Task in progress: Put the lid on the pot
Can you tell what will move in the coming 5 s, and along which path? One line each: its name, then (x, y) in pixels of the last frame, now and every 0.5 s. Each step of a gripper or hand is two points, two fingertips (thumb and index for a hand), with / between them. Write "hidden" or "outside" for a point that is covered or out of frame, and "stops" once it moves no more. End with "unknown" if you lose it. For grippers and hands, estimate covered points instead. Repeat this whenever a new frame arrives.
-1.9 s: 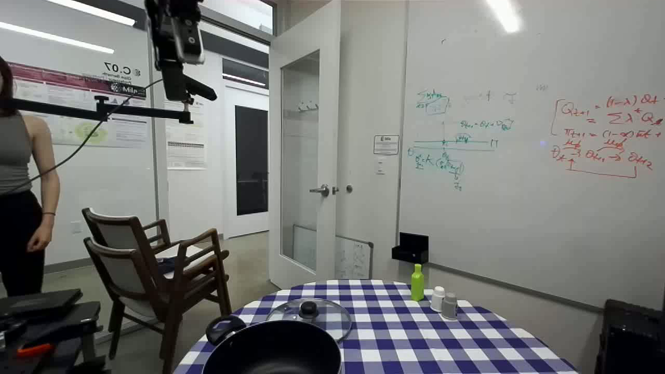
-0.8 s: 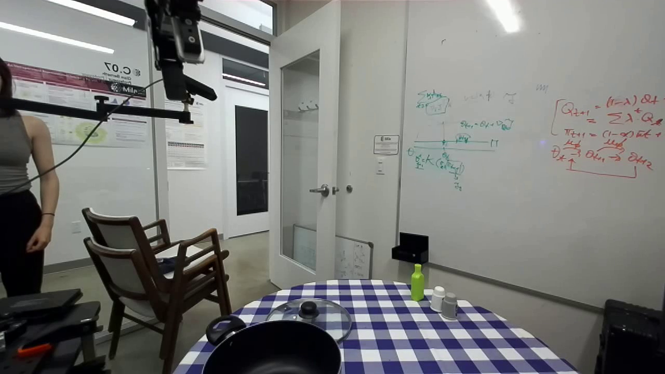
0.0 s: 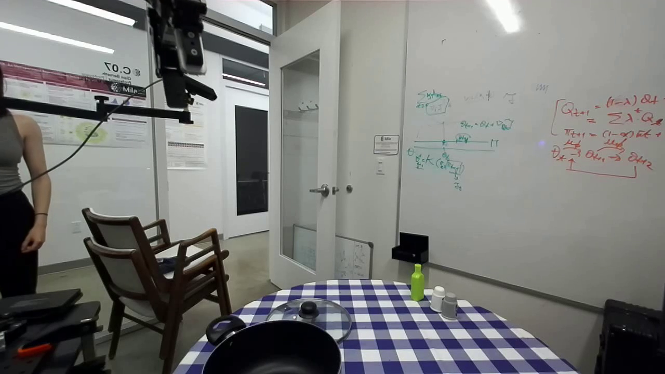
hand on the left: outside (12, 171)/(18, 181) (56, 180)/(61, 188) (103, 189)/(108, 197) (150, 198)/(155, 205) (161, 196)/(168, 201) (160, 213)/(167, 218) (157, 235)/(163, 240) (114, 236)/(123, 237) (105, 239)/(114, 241) (103, 241)/(113, 244)
hand on the right: (22, 246)/(24, 251) (23, 245)/(25, 250) (25, 246)/(27, 251) (27, 247)/(29, 252) (29, 247)/(31, 252) (27, 246)/(29, 251) (18, 252)/(20, 257) (8, 259)/(11, 264) stops
gripper: (195, 70)/(180, 105) (198, 147)/(174, 161) (199, 208)/(169, 213) (209, 240)/(184, 241) (221, 241)/(198, 241) (234, 256)/(213, 257) (273, 245)/(252, 247) (316, 275)/(293, 277) (353, 285)/(326, 288) (356, 299)/(326, 299) (325, 316)/(297, 309)

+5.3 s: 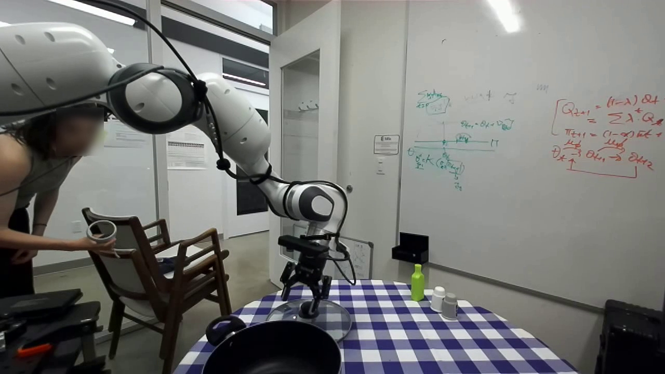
glass lid with black knob: (310, 320) (310, 320) (310, 320) (310, 320) (311, 321) (312, 314) (312, 302) (313, 290) (333, 280) (354, 270) (348, 280)
hand on the left: (105, 240)/(115, 242) (107, 242)/(118, 242) (106, 243)/(117, 241) (103, 244)/(115, 242) (103, 242)/(114, 239) (102, 232)/(113, 231) (101, 217)/(111, 219) (100, 202)/(108, 207) (66, 201)/(74, 207) (29, 201)/(37, 208) (12, 203)/(19, 211)
hand on the right: (12, 259)/(17, 263) (10, 259)/(15, 263) outside outside outside outside outside (28, 253)/(31, 258) (35, 250)/(38, 255) (43, 247)/(45, 252) (45, 245)/(47, 250)
gripper: (311, 314)/(285, 303) (305, 310)/(283, 296) (317, 308)/(292, 297) (322, 314)/(297, 305) (322, 314)/(303, 309) (320, 314)/(305, 311) (318, 311)/(303, 308) (321, 280)/(306, 278) (339, 257)/(324, 256) (365, 244)/(348, 245) (373, 263)/(354, 262)

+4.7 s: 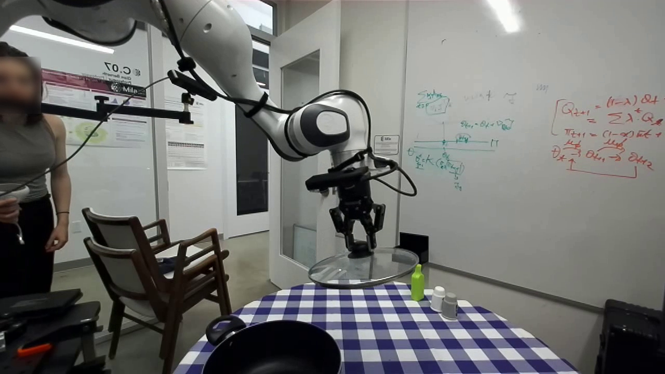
glass lid with black knob: (364, 266) (334, 292) (305, 318) (280, 337) (269, 331) (259, 324) (260, 319) (275, 326) (280, 340) (276, 351) (268, 354)
hand on the left: (12, 201)/(20, 209) (11, 205)/(19, 212) (9, 209)/(18, 215) (9, 213)/(19, 218) (15, 214)/(26, 219) (21, 215)/(33, 219) (25, 218)/(37, 223) (19, 221)/(32, 227) (11, 224)/(22, 229) (17, 223)/(28, 229) (18, 225)/(29, 230)
hand on the right: (47, 245)/(49, 250) (44, 244)/(46, 249) (41, 244)/(44, 248) (38, 243)/(41, 247) (35, 243)/(38, 247) (32, 242)/(36, 247) (32, 243)/(35, 248) (34, 243)/(37, 248) stops
gripper: (371, 251)/(353, 251) (367, 273)/(348, 271) (332, 296)/(317, 289) (287, 322)/(275, 312) (260, 318)/(249, 308) (262, 305)/(251, 296) (271, 300)/(260, 293) (286, 306)/(274, 298) (293, 319)/(280, 311) (290, 333)/(276, 324) (281, 334)/(268, 325)

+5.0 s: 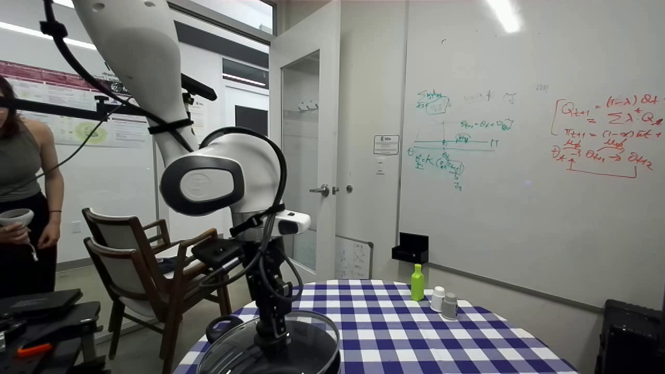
hand on the left: (18, 225)/(29, 230) (21, 226)/(32, 231) (23, 207)/(35, 211) (26, 186)/(37, 190) (28, 165)/(40, 169) (33, 158)/(46, 164) (38, 159)/(49, 164) (40, 157)/(51, 163) (40, 154)/(50, 160) (35, 153)/(45, 159) (23, 156)/(33, 161)
gripper: (281, 334)/(268, 325) (280, 333)/(268, 324) (283, 331)/(264, 317) (284, 314)/(261, 301) (264, 255)/(239, 249) (243, 207)/(212, 204) (218, 192)/(179, 190) (211, 190)/(168, 191) (213, 183)/(173, 184) (214, 174)/(184, 177) (206, 177)/(180, 179)

